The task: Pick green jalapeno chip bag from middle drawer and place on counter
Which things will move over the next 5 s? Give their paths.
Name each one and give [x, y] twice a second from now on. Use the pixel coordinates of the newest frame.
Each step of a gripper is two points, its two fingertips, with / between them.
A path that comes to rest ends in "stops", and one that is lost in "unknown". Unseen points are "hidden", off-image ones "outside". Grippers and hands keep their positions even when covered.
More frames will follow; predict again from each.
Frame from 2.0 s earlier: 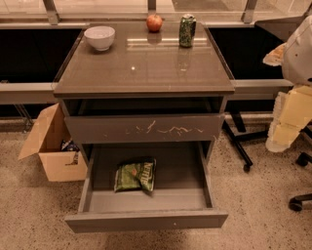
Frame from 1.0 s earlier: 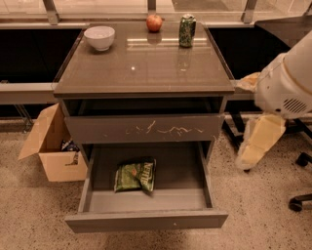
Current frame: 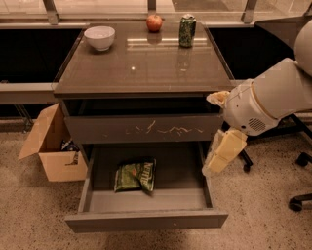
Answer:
robot gripper with yellow fingers: [207, 98]/[206, 174] [194, 112]/[192, 181] [180, 127]/[179, 188] [172, 136]/[170, 193] [165, 144]/[165, 198] [155, 153]/[156, 204] [148, 159]/[145, 206] [147, 157]/[143, 202] [147, 155]/[141, 198] [147, 156]/[137, 196] [145, 158]/[134, 193]

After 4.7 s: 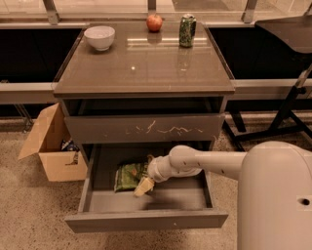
green jalapeno chip bag: [136, 176] [133, 177] [130, 179] [130, 181] [131, 178] [134, 175] [135, 174] [137, 171] [143, 162] [149, 153] [149, 151]
robot gripper with yellow fingers: [148, 156]/[136, 195] [144, 159]/[133, 192] [141, 163]/[131, 189] [138, 169]/[133, 182] [139, 171]/[137, 178] [141, 170]/[140, 175] [143, 167]/[143, 173] [147, 163]/[147, 169] [154, 152]/[154, 159] [161, 143]/[161, 151] [161, 140]/[161, 148]

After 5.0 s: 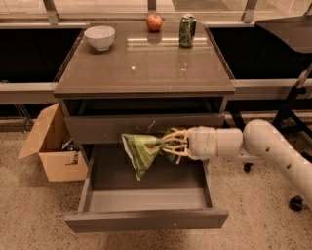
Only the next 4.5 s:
green jalapeno chip bag: [149, 151] [159, 126] [168, 102] [173, 78] [165, 59] [158, 46] [150, 49] [145, 52] [146, 57] [146, 61]
robot gripper with yellow fingers: [161, 140]/[161, 148] [172, 114]/[172, 123] [183, 89]/[182, 98] [187, 66]/[186, 75] [179, 47]/[178, 55] [171, 35]/[170, 43] [162, 36]/[161, 43] [156, 38]/[154, 45] [156, 36]/[153, 53] [157, 33]/[153, 60]

